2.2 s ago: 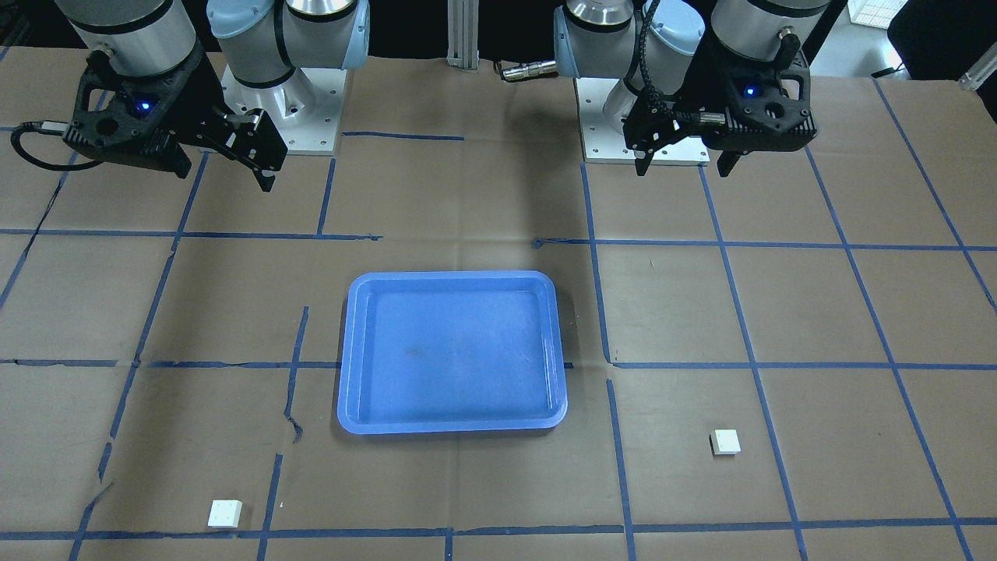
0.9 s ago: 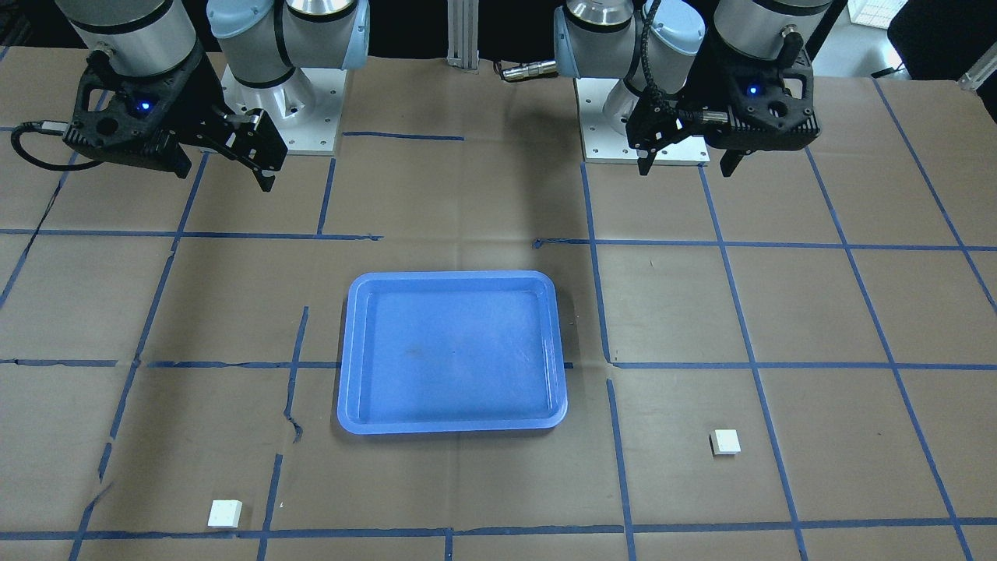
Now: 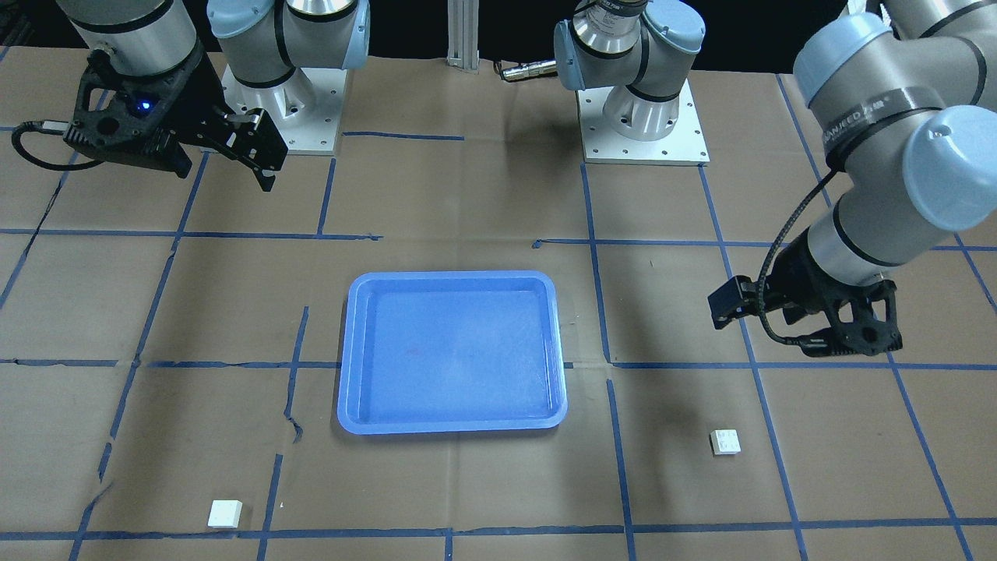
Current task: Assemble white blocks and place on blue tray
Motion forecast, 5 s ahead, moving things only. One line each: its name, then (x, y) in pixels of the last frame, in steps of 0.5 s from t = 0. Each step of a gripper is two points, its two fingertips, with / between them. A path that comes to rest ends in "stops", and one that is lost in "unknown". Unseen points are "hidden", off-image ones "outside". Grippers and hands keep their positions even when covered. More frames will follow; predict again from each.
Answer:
white block: (724, 443) (724, 443) (724, 443) (726, 444) (728, 446) hidden hidden (488, 353) (468, 337) (462, 330) (456, 324)
robot's left gripper: (781, 317)/(716, 321) (767, 408)/(708, 413) (756, 433)/(701, 437) (739, 434)/(703, 436) (733, 435)/(712, 436) (642, 396)/(621, 387) (542, 369)/(531, 351) (490, 361)/(488, 341) (470, 341)/(469, 322) (461, 331)/(460, 313) (461, 341)/(458, 297)
robot's right gripper: (268, 186)/(191, 173) (268, 186)/(191, 173) (267, 187)/(186, 186) (262, 203)/(182, 233) (233, 256)/(176, 318) (173, 345)/(138, 426) (179, 406)/(161, 487) (194, 449)/(177, 527) (210, 475)/(192, 549) (224, 481)/(209, 551) (229, 484)/(216, 545)

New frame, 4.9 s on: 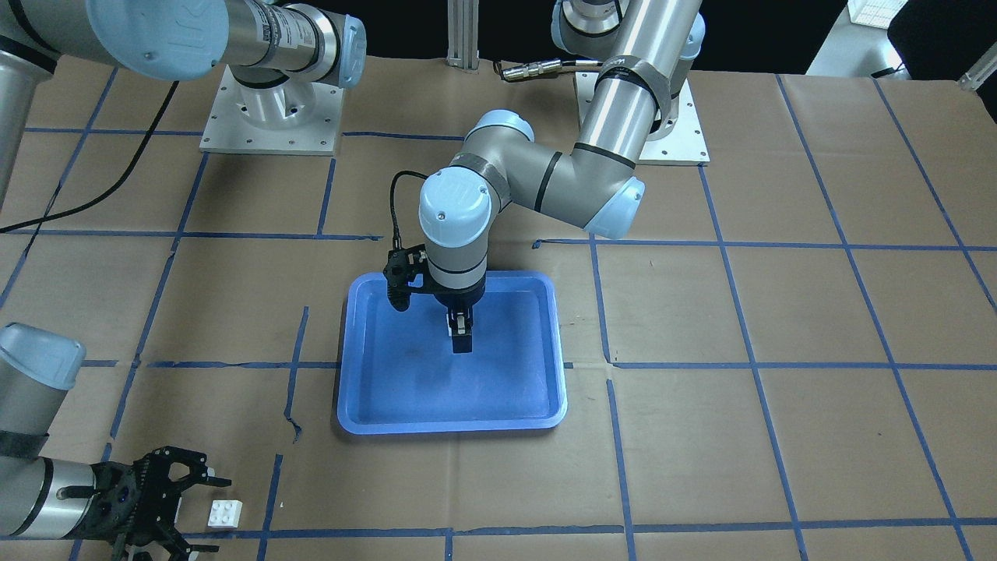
white block: (224, 514) (218, 518) (213, 522) (246, 491) (302, 439) (359, 387) (401, 362) (422, 348) (428, 340) (433, 331) (437, 326)
robot's left gripper: (461, 339)/(459, 302) (467, 322)/(462, 271) (553, 234)/(521, 184) (654, 204)/(586, 175) (690, 188)/(610, 179) (701, 187)/(621, 180) stops
robot's right gripper: (229, 483)/(216, 547) (229, 493)/(219, 538) (223, 506)/(217, 533) (211, 501)/(204, 530) (273, 429)/(268, 455) (357, 373)/(354, 396) (410, 348)/(407, 368) (429, 330)/(427, 349) (437, 322)/(435, 340) (439, 318)/(437, 336) (439, 313)/(438, 331)

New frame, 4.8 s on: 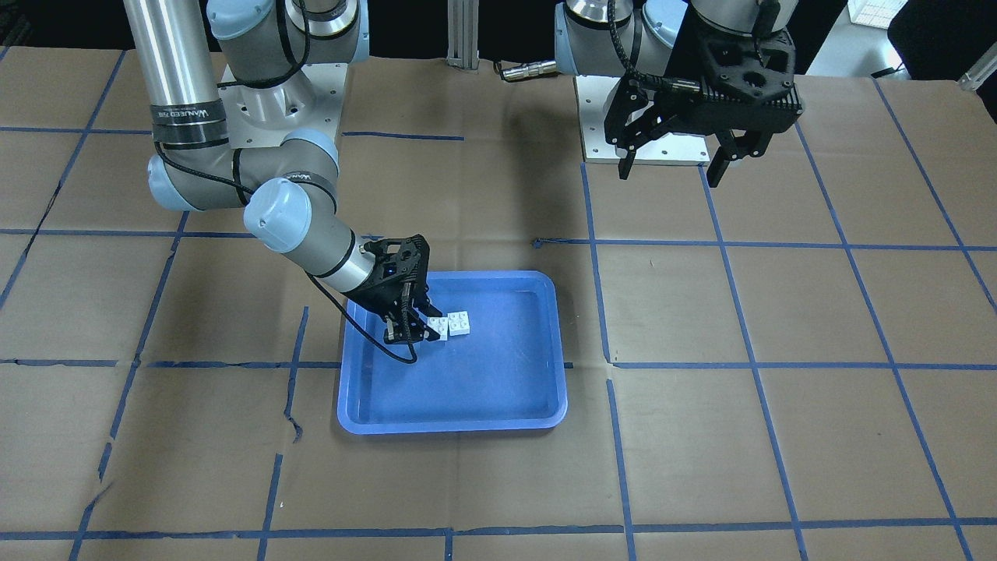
robot's right gripper: (439, 315)/(437, 333) (440, 313)/(438, 331) (442, 311)/(441, 329) (443, 310)/(442, 328) (443, 309)/(442, 327) (443, 309)/(442, 327) (443, 308)/(442, 328) (443, 302)/(440, 334) (441, 297)/(434, 342) (428, 304)/(405, 353) (393, 294)/(344, 335)

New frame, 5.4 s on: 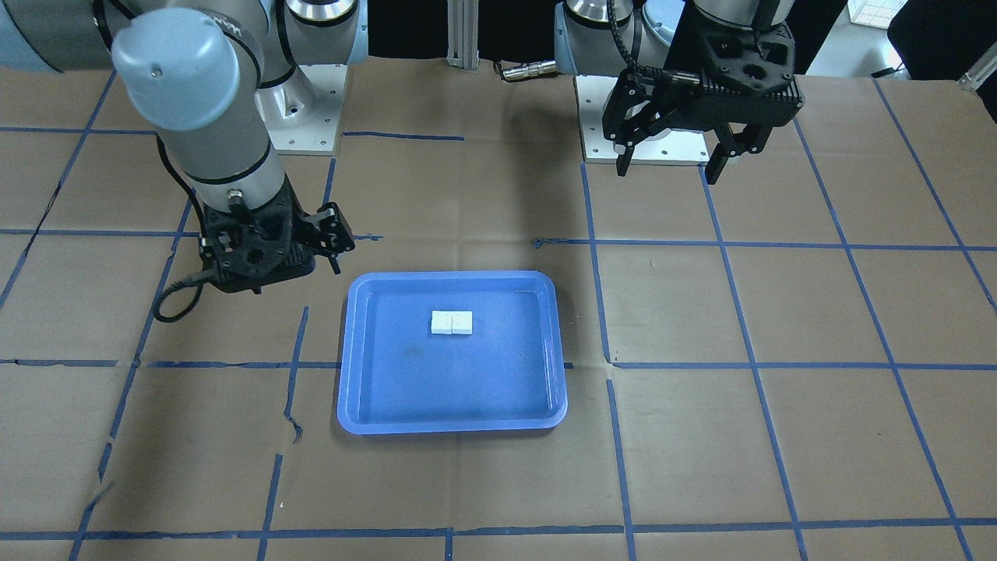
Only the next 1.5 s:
robot's right gripper: (335, 270)/(264, 288) (282, 220)/(203, 218) (272, 203)/(192, 198) (271, 202)/(192, 197)

